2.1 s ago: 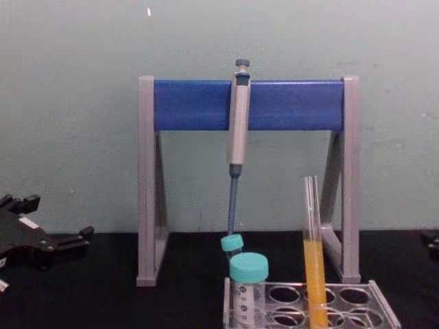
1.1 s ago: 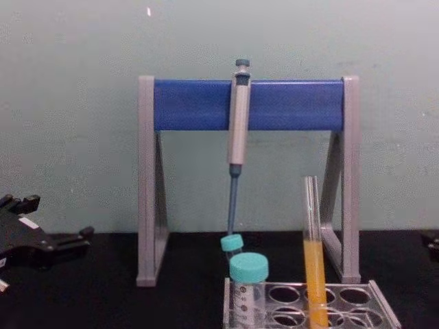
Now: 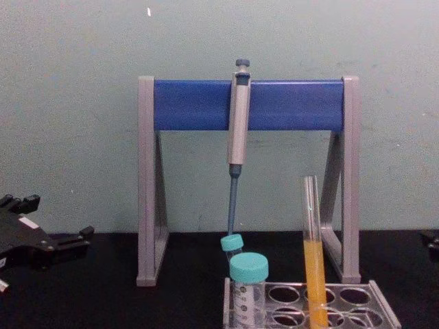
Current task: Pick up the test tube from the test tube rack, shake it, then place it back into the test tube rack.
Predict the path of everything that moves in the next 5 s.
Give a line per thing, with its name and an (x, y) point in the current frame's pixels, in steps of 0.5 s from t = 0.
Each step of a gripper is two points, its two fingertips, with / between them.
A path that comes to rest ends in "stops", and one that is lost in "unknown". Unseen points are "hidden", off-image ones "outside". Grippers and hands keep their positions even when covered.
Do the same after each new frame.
robot's right gripper: (426, 236)/outside (425, 238)/outside (405, 243)/outside (365, 254)/(409, 241) (322, 243)/(363, 233) (292, 252)/(332, 238) (278, 257)/(318, 240) (274, 257)/(315, 239) (278, 254)/(311, 240) (288, 250)/(303, 243) (292, 248)/(302, 244)

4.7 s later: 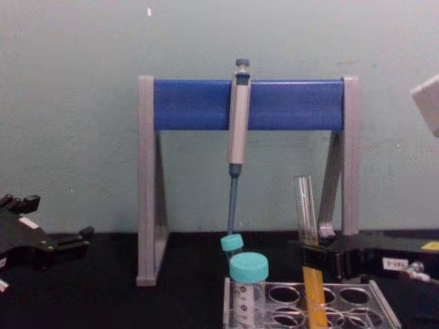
glass test tube with orange liquid: (311, 258) (311, 258) (311, 257) (318, 250) (322, 204) (325, 173) (341, 184) (356, 196) (313, 178) (314, 163) (316, 165)
robot's right gripper: (292, 248)/(302, 244) (292, 248)/(302, 244) (293, 248)/(302, 243) (298, 237)/(308, 231) (303, 193)/(313, 188) (306, 160)/(317, 156) (317, 158)/(327, 154) (334, 183)/(344, 177) (278, 165)/(289, 160) (301, 148)/(312, 145) (314, 152)/(324, 149)

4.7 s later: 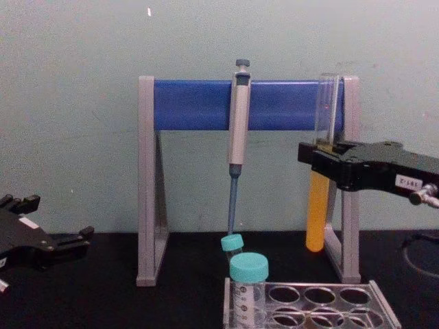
glass test tube with orange liquid: (322, 162) (312, 167) (302, 171) (302, 173) (319, 171) (335, 169) (355, 183) (309, 170) (313, 159) (330, 155) (330, 156)
robot's right gripper: (304, 150)/(315, 146) (330, 155)/(341, 151) (314, 178)/(324, 173) (278, 147)/(289, 143) (307, 145)/(318, 142) (311, 148)/(322, 145) (336, 169)/(347, 164) (281, 170)/(292, 166) (299, 139)/(310, 136) (315, 142)/(326, 139) (314, 143)/(325, 140)

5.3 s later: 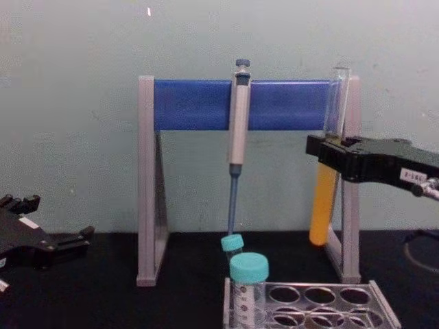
glass test tube with orange liquid: (329, 156) (329, 157) (328, 157) (328, 158) (331, 164) (334, 175) (330, 194) (327, 204) (323, 216) (321, 234) (320, 246)
robot's right gripper: (313, 143)/(324, 140) (313, 144)/(324, 142) (312, 144)/(323, 141) (311, 143)/(322, 140) (314, 146)/(325, 144) (316, 160)/(327, 157) (312, 179)/(323, 176) (309, 189)/(320, 185) (305, 201)/(316, 197) (303, 219)/(313, 215) (302, 233)/(312, 228)

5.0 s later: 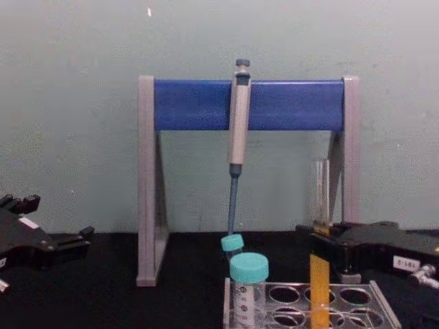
glass test tube with orange liquid: (320, 246) (317, 250) (315, 254) (313, 258) stops
robot's right gripper: (302, 233)/(312, 228) (301, 246)/(311, 242) (301, 251)/(311, 246) (296, 253)/(314, 245) (285, 257)/(323, 240) (282, 258)/(327, 239) (293, 260)/(337, 239) (371, 241)/(421, 221) (417, 280)/outside (402, 310)/outside (400, 313)/outside

